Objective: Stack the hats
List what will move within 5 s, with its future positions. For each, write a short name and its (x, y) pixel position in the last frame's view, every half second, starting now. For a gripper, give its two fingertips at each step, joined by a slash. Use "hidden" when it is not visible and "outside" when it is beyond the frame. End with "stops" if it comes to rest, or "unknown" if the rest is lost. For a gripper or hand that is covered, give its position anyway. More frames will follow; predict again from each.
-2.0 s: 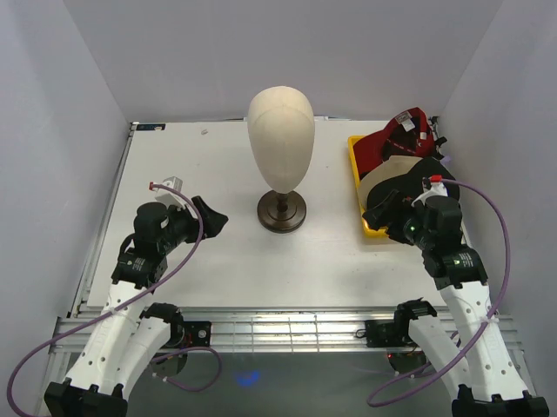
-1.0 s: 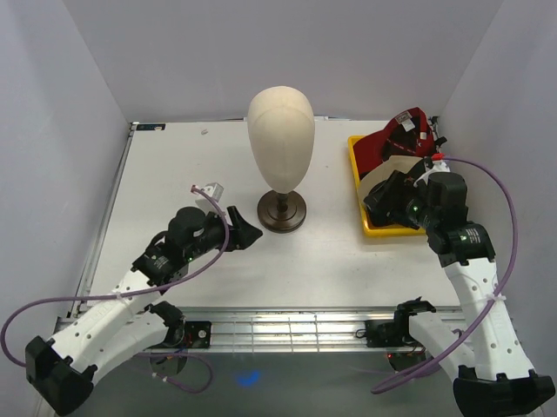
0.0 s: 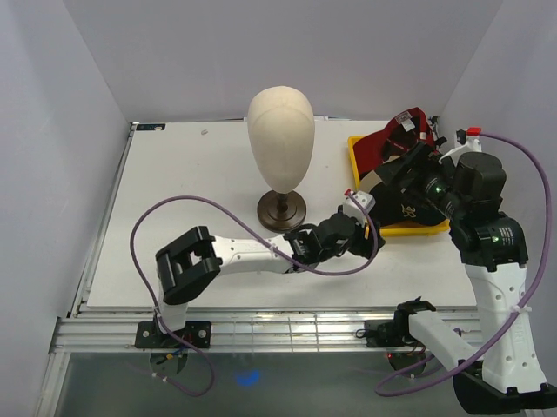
black cap: (413, 193) (413, 193) (414, 192) (413, 192) (414, 193) (417, 195) (423, 197) (434, 199) (446, 203) (447, 176) (446, 133)
robot's left gripper: (363, 230)/(383, 240) (365, 209)/(383, 217) (369, 206)/(385, 212) (366, 204)/(383, 211) (371, 204)/(385, 209) (377, 211)/(380, 212) (390, 218)/(392, 219) (404, 221)/(406, 222) (416, 223)/(417, 223) (424, 211)/(425, 212) (425, 175)/(427, 176)
robot's right gripper: (377, 167)/(400, 181) (379, 165)/(401, 179) (379, 163)/(400, 176) (376, 162)/(397, 176) (374, 163)/(394, 176) (374, 164)/(394, 178) (378, 164)/(398, 177) (416, 168)/(435, 175) (462, 183)/(478, 190) (476, 182)/(492, 188) (509, 193)/(524, 195)

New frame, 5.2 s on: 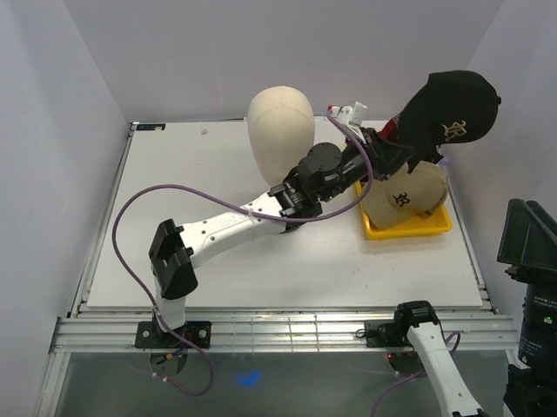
black cap: (446, 113) (378, 62) (321, 61) (324, 68) (325, 68) (325, 70) (319, 74) (302, 75) (289, 82) (285, 87) (279, 97)
robot's left gripper: (412, 149)/(414, 150) (344, 114)/(346, 114) (295, 118)/(296, 118) (305, 122)/(305, 122) (304, 121)/(305, 120) (303, 126)/(303, 125) (284, 130)/(284, 129) (270, 140)/(273, 137) (253, 143)/(261, 140) (227, 131)/(236, 123) (234, 136)/(247, 127)
robot's right gripper: (519, 195)/(532, 197) (489, 156)/(499, 163) (369, 119)/(374, 128) (357, 115)/(348, 119) (352, 124)/(343, 129) (338, 115)/(328, 122) (334, 119)/(331, 121) (327, 110)/(327, 111) (321, 109)/(320, 109) (317, 111)/(317, 111) (312, 123)/(311, 123)

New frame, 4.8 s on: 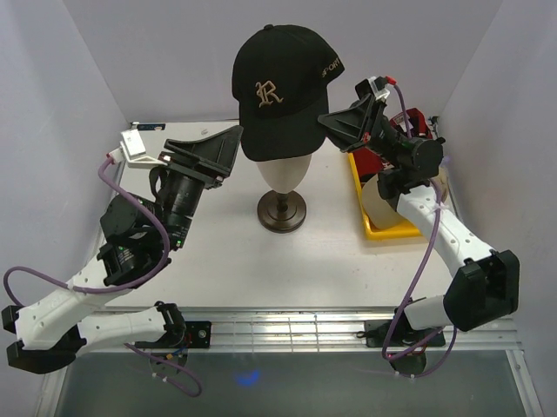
black cap: (284, 90) (279, 105) (279, 112) (280, 117) (284, 126) (287, 135) (287, 140) (286, 143) stops
robot's left gripper: (229, 134)/(240, 125) (232, 140)/(245, 130) (231, 144)/(245, 134) (233, 153)/(248, 143) (228, 146)/(242, 136) (247, 132)/(261, 123) (251, 126)/(265, 118) (252, 127)/(267, 119) (251, 128)/(267, 119) (250, 132)/(266, 123) (247, 134)/(264, 126)
robot's right gripper: (317, 117)/(316, 117) (309, 128)/(309, 129) (312, 138)/(312, 138) (318, 140)/(315, 144) (319, 143)/(316, 147) (324, 150)/(319, 156) (322, 159)/(318, 167) (318, 172)/(316, 180) (318, 177)/(316, 186) (318, 181)/(317, 189) (320, 185)/(322, 196)

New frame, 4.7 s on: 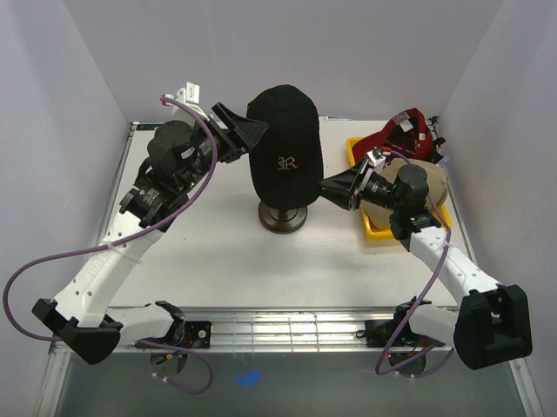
beige cap: (404, 192) (404, 192) (404, 192) (404, 192) (404, 192) (404, 192) (403, 192) (405, 182) (411, 144) (395, 116) (383, 125)
robot's left gripper: (250, 132)/(266, 123) (243, 135)/(260, 127) (231, 149)/(248, 144) (239, 188)/(255, 185) (242, 193)/(256, 192) (243, 197)/(258, 196) (245, 197)/(259, 196) (246, 198)/(260, 196) (244, 193)/(259, 192) (249, 167)/(264, 167) (271, 142)/(280, 148)
robot's right gripper: (318, 182)/(318, 191) (323, 189)/(326, 200) (392, 146)/(403, 160) (436, 173)/(449, 190) (436, 178)/(448, 196) (441, 174)/(448, 184) (436, 176)/(442, 188) (437, 179)/(439, 182) (456, 122)/(458, 126) (447, 86)/(449, 88) (438, 91)/(439, 92)

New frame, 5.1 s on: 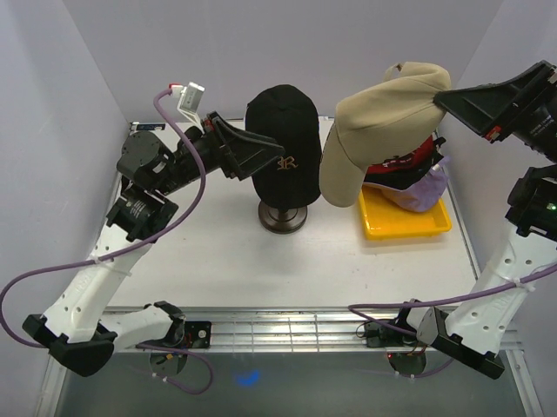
beige cap: (381, 126) (385, 122) (385, 118) (365, 83) (335, 46) (284, 26) (270, 20) (275, 32) (278, 44) (280, 56) (282, 68)
robot's left gripper: (275, 140)/(283, 147) (315, 135)/(317, 151) (346, 137)/(354, 149) (361, 135)/(361, 135) (316, 58)/(316, 58) (268, 41)/(268, 41) (248, 40)/(248, 40) (251, 52)/(251, 52) (255, 60)/(255, 60) (253, 71)/(253, 71) (256, 90)/(256, 90)
robot's right gripper: (438, 91)/(439, 91) (442, 82)/(443, 83) (442, 83)/(443, 84) (446, 74)/(447, 78) (439, 42)/(438, 63) (368, 73)/(380, 92) (348, 78)/(361, 96) (347, 56)/(346, 78) (319, 69)/(318, 92) (314, 82)/(314, 87) (318, 100)/(318, 103)

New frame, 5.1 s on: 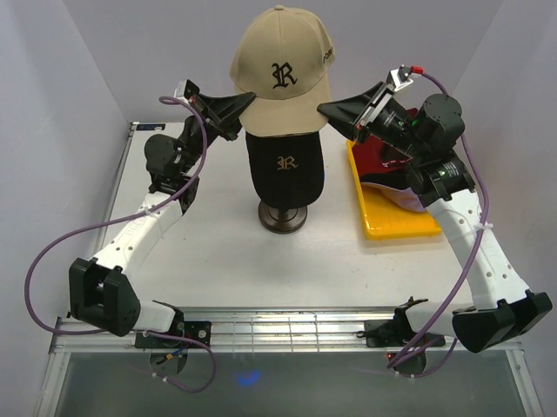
beige cap: (283, 72) (282, 88) (280, 102) (280, 116) (279, 128) (277, 137) stops
robot's left gripper: (256, 95)/(256, 95) (255, 115)/(255, 115) (258, 125)/(258, 125) (258, 136)/(258, 136) (256, 150)/(256, 150) (255, 160)/(255, 160) (258, 166)/(257, 164) (257, 170)/(256, 166) stops
robot's right gripper: (318, 107)/(318, 110) (314, 126)/(314, 128) (315, 136)/(316, 137) (314, 148)/(315, 150) (312, 160)/(312, 162) (310, 171)/(311, 173) (313, 173)/(314, 174) (314, 171)/(315, 173) (315, 169)/(316, 171) (320, 165)/(327, 175) (322, 162)/(329, 172)

